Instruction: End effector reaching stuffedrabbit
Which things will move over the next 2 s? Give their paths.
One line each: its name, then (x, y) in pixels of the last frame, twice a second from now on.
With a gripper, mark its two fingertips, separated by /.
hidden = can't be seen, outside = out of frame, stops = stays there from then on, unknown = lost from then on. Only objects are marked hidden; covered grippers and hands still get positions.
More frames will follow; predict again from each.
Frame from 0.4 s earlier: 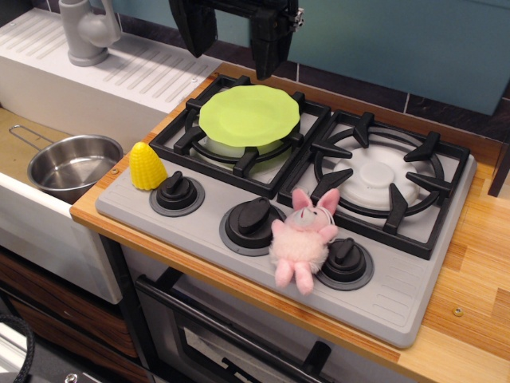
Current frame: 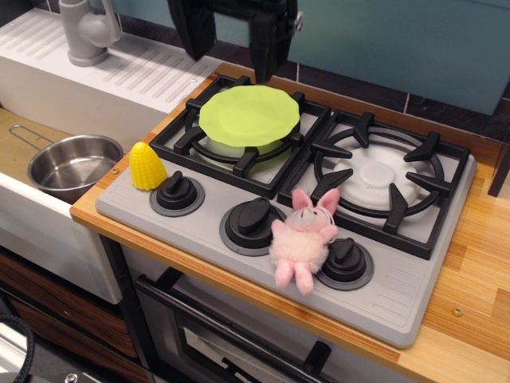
black robot gripper: (197, 60)/(261, 83) (216, 136)/(283, 160) (238, 203)/(306, 229) (254, 225)/(324, 251) (264, 244)/(333, 270)

